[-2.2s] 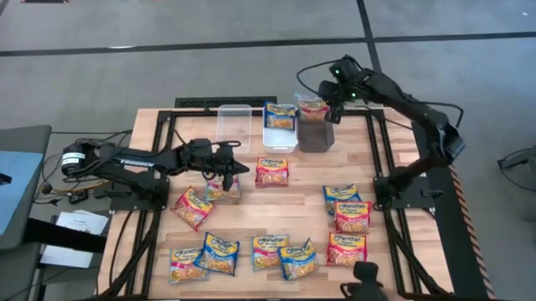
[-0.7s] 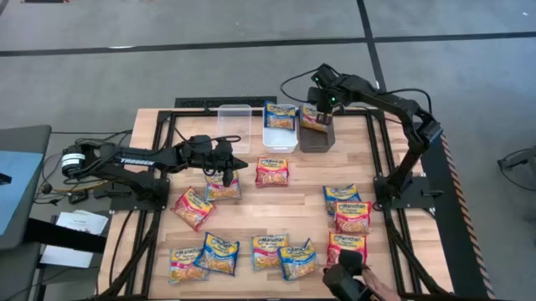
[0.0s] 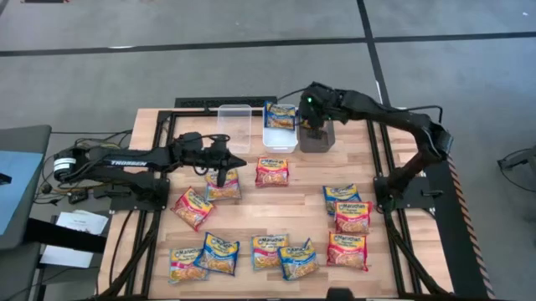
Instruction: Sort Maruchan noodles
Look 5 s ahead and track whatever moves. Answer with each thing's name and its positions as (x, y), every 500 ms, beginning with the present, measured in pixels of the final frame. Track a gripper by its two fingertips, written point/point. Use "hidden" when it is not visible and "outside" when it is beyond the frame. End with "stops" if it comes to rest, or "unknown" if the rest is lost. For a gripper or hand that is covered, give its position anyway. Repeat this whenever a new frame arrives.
red Maruchan noodle packet: (347, 251) (347, 251) (347, 251) (347, 251) (347, 251) (347, 251) (347, 251) (347, 251) (346, 254) (346, 260) (332, 243)
robot's left gripper: (246, 163)/(246, 163) (230, 150)/(230, 155) (226, 145)/(225, 154) (228, 155)/(227, 163) (228, 160)/(227, 169) stops
robot's right gripper: (308, 118)/(310, 109) (297, 137)/(299, 128) (290, 167)/(292, 158) (308, 194)/(311, 185) (328, 218)/(331, 209) (343, 224)/(348, 210) (348, 245)/(352, 232) (346, 253)/(351, 240) (344, 259)/(349, 246) (343, 258)/(344, 256) (334, 253)/(334, 253)

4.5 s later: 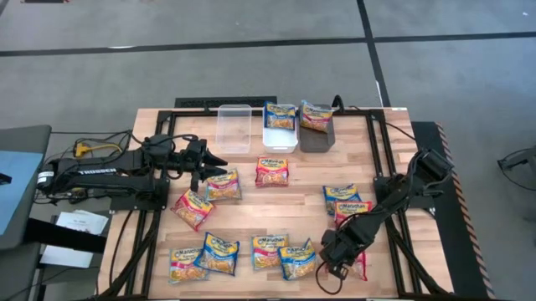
red Maruchan noodle packet: (346, 260) (331, 242) (316, 224) (295, 195) (271, 164) (271, 152) stops
robot's left gripper: (228, 164)/(227, 171) (228, 163)/(227, 170) (227, 158)/(228, 165) (226, 153)/(228, 158) (227, 148)/(230, 151) (238, 142)/(241, 144) (246, 142)/(249, 145) (247, 143)/(250, 146) (247, 143)/(250, 146) (250, 138)/(253, 143) (249, 138)/(253, 142)
robot's right gripper: (343, 258)/(344, 257) (333, 252)/(333, 252) (319, 229)/(319, 229) (287, 190)/(287, 190) (271, 165)/(271, 165) (271, 152)/(271, 152) stops

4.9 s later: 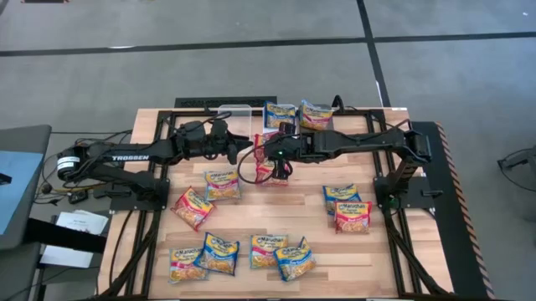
red Maruchan noodle packet: (271, 149) (271, 149) (271, 149) (271, 149) (273, 152) (270, 155) (268, 157) (266, 158) (264, 160) stops
robot's left gripper: (249, 138)/(253, 142) (249, 138)/(252, 143) (250, 139)/(253, 143) (256, 142)/(259, 145) (263, 146)/(266, 150) (262, 151)/(265, 154) (263, 153)/(263, 154) (263, 152)/(263, 152) (261, 148)/(261, 148) (260, 152)/(260, 152) (260, 154)/(260, 154)
robot's right gripper: (270, 149)/(270, 149) (270, 150)/(270, 149) (270, 150)/(270, 150) (270, 151)/(270, 151) (274, 153)/(274, 153) (270, 155)/(270, 155) (268, 156)/(268, 156) (268, 155)/(269, 151) (272, 151)/(274, 139) (270, 158)/(271, 146) (266, 153)/(266, 141)

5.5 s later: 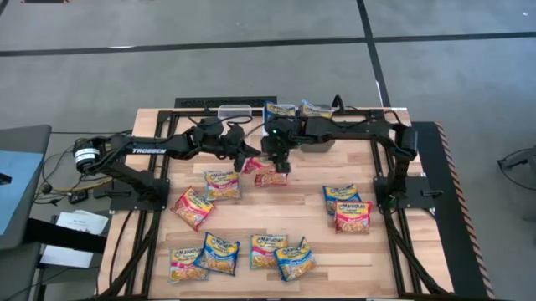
red Maruchan noodle packet: (260, 163) (263, 162) (265, 161) (268, 161) (273, 161) (273, 158) (271, 153) (267, 151) (264, 152) (264, 154) (258, 153)
robot's left gripper: (260, 154)/(260, 154) (260, 153)/(260, 153) (261, 144)/(261, 146) (262, 140)/(262, 144) (257, 139)/(256, 142) (243, 127)/(242, 130) (233, 120)/(234, 124) (240, 141)/(240, 147) (247, 151)/(246, 158) stops
robot's right gripper: (267, 160)/(265, 149) (269, 164)/(268, 161) (273, 162)/(273, 159) (281, 162)/(281, 159) (284, 164)/(284, 161) (285, 160)/(285, 158) (279, 156)/(280, 153) (276, 156)/(276, 153) (274, 157)/(274, 154) (273, 158)/(273, 155) (265, 157)/(265, 153)

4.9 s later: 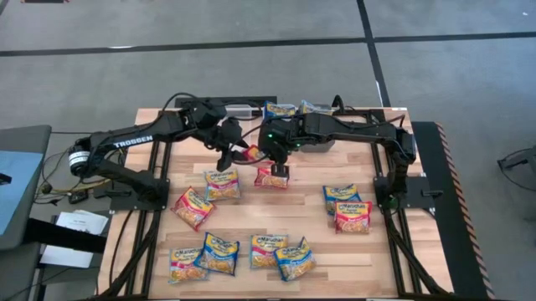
red Maruchan noodle packet: (260, 154) (255, 151) (256, 154) (252, 144) (245, 115) (238, 106) (233, 99) (234, 101) stops
robot's left gripper: (249, 148)/(248, 158) (249, 148)/(248, 158) (249, 151)/(249, 155) (245, 146)/(245, 150) (233, 114)/(234, 118) (226, 99)/(227, 102) (225, 103)/(227, 106) (229, 106)/(231, 108) stops
robot's right gripper: (267, 157)/(267, 154) (264, 153)/(264, 150) (264, 155)/(265, 149) (267, 152)/(268, 140) (280, 144)/(281, 131) (293, 150)/(295, 138) (292, 158)/(294, 145) (292, 165)/(293, 153) stops

